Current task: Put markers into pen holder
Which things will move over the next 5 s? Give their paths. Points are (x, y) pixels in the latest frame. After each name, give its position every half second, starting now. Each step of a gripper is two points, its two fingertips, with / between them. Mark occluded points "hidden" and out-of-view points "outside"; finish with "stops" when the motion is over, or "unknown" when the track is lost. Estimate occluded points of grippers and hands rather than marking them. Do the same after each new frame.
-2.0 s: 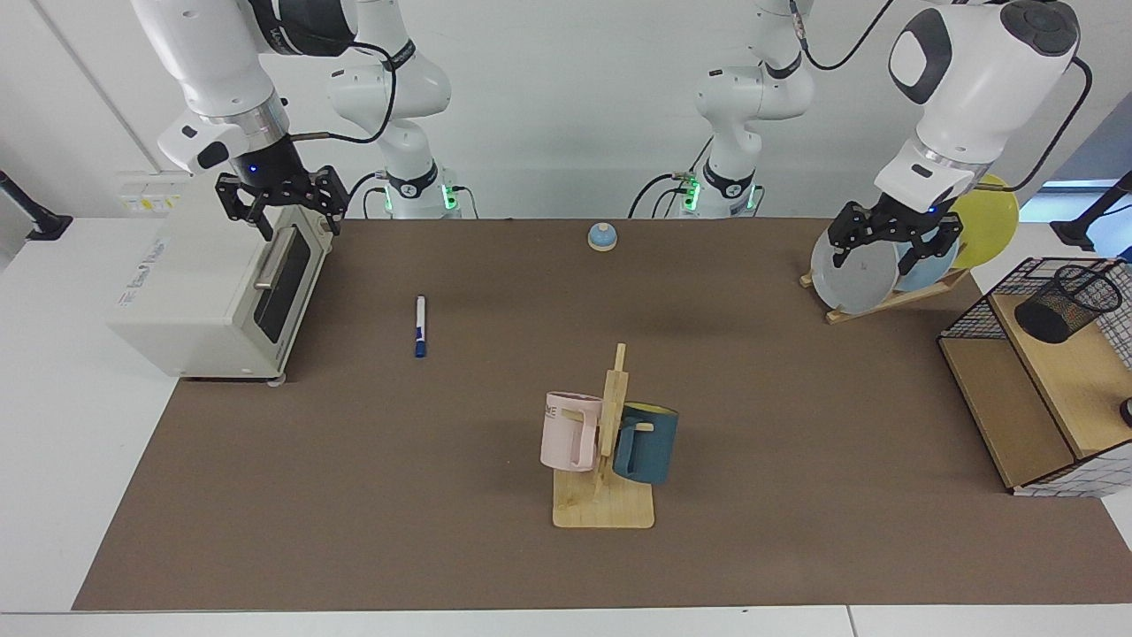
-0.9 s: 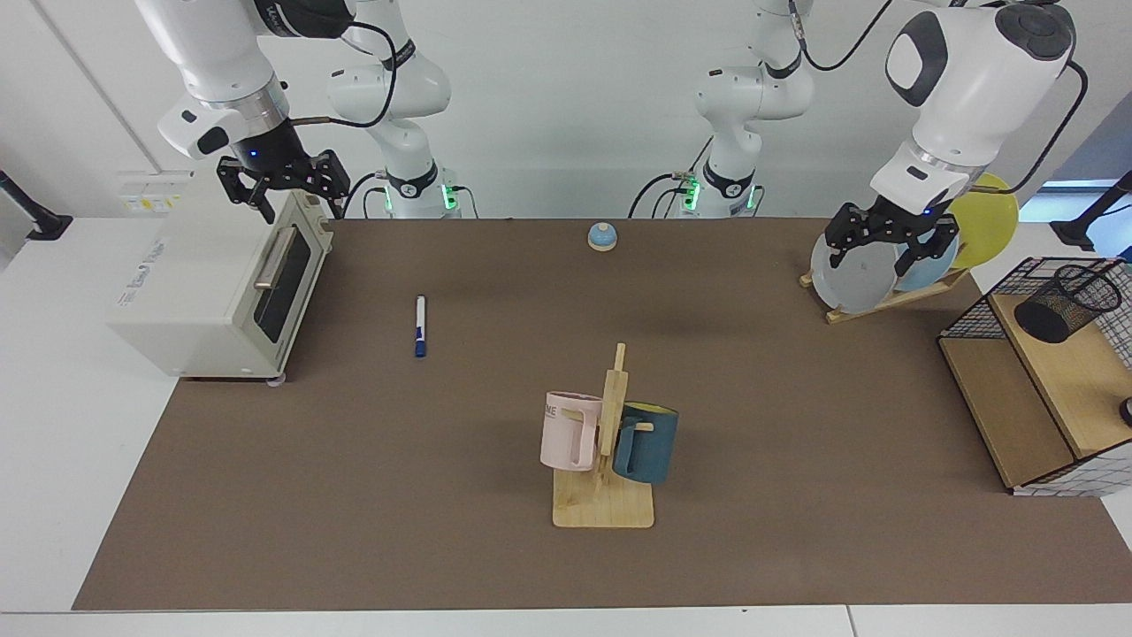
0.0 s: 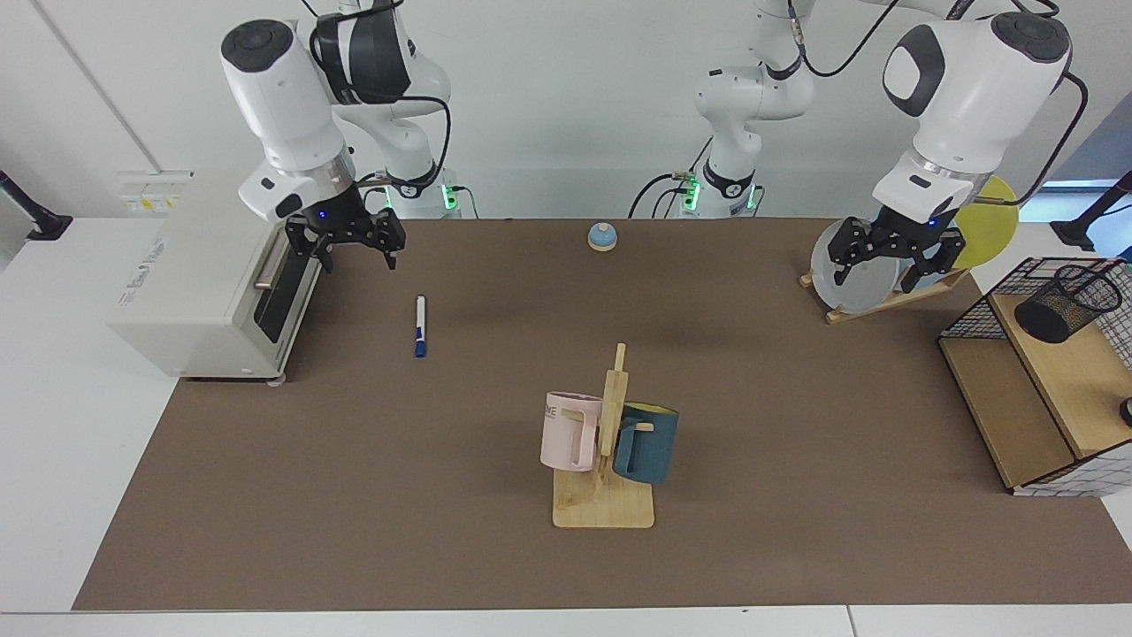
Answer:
white marker with blue cap: (419, 327) (419, 327) (419, 327) (419, 327) (418, 327) (421, 327) (442, 324) (481, 311) (626, 279) (651, 272) (654, 270)
robot's left gripper: (840, 287)/(903, 294) (833, 302)/(894, 309) (831, 301)/(891, 308) (830, 298)/(889, 305) (830, 296)/(888, 305) (830, 294)/(889, 307) (840, 286)/(896, 315) (830, 280)/(863, 323) (771, 271)/(788, 316) (725, 249)/(735, 293) (680, 233)/(688, 274)
robot's right gripper: (347, 297)/(402, 294) (380, 333)/(428, 329) (394, 336)/(440, 333) (402, 336)/(434, 335) (415, 337)/(422, 337) (419, 339)/(427, 339) (466, 320)/(472, 323) (527, 303)/(531, 308) (616, 287)/(619, 293) (637, 280)/(639, 286) (641, 276)/(644, 283)

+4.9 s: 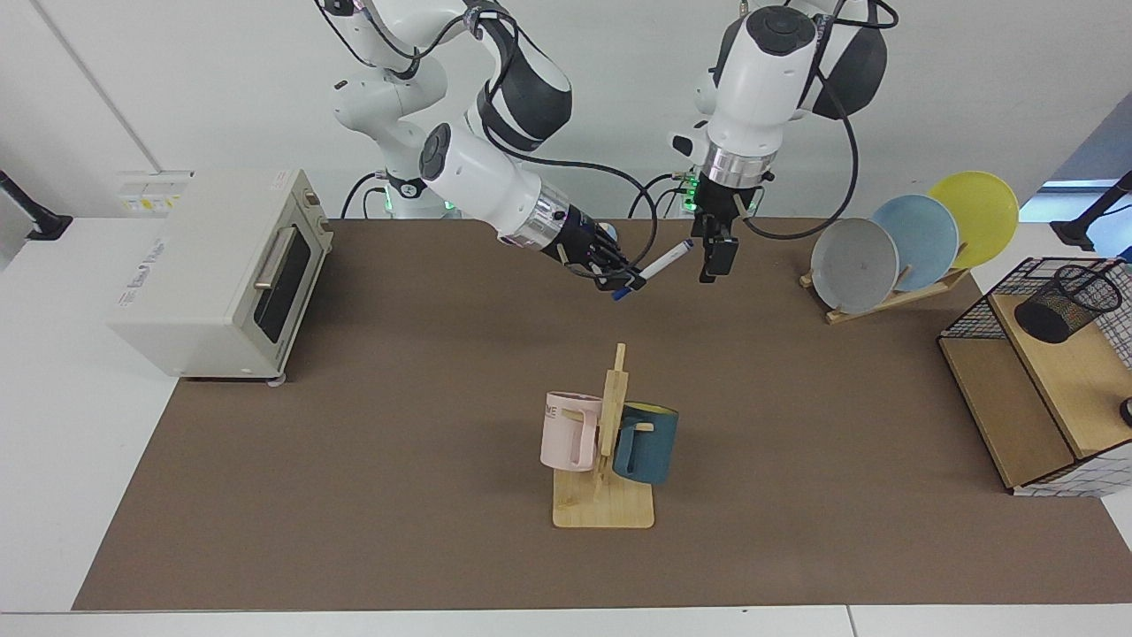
white marker with blue cap: (653, 271) (656, 269) (658, 267) (708, 269) (776, 275) (892, 278) (997, 264) (1100, 265) (1117, 265) (1100, 282) (1084, 296)
robot's left gripper: (683, 233)/(692, 275) (668, 245)/(672, 267) (669, 254)/(671, 262) (720, 257)/(723, 266) (809, 263)/(815, 272) (924, 259)/(933, 267) (1018, 239)/(1028, 247) outside outside outside (1115, 246)/outside
robot's right gripper: (641, 276)/(644, 283) (642, 276)/(644, 282) (631, 272)/(640, 292) (558, 274)/(591, 301) (438, 276)/(481, 293) (346, 274)/(401, 277) (298, 249)/(357, 244) (280, 244)/(342, 234) stops

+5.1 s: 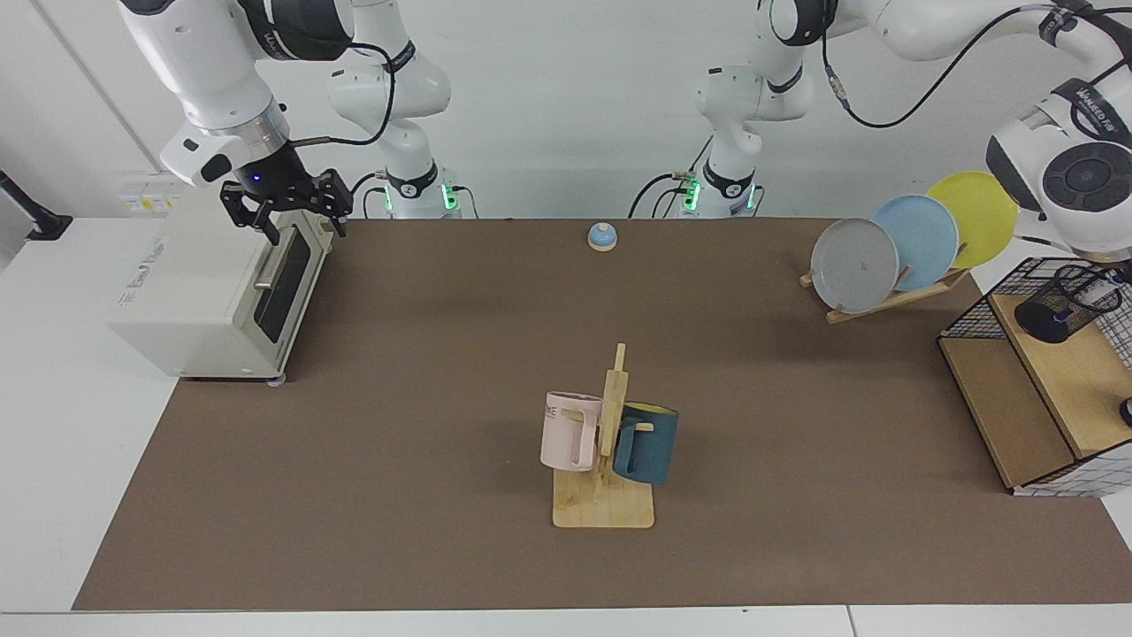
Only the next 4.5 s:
robot's left gripper: (1113, 241)/outside (1068, 256)/(1121, 300) (938, 284)/(997, 314) (835, 298)/(896, 314) (802, 272)/(860, 282) (817, 260)/(878, 267) (827, 241)/(891, 249) (826, 254)/(887, 258) (831, 272)/(893, 275) (830, 272)/(892, 276)

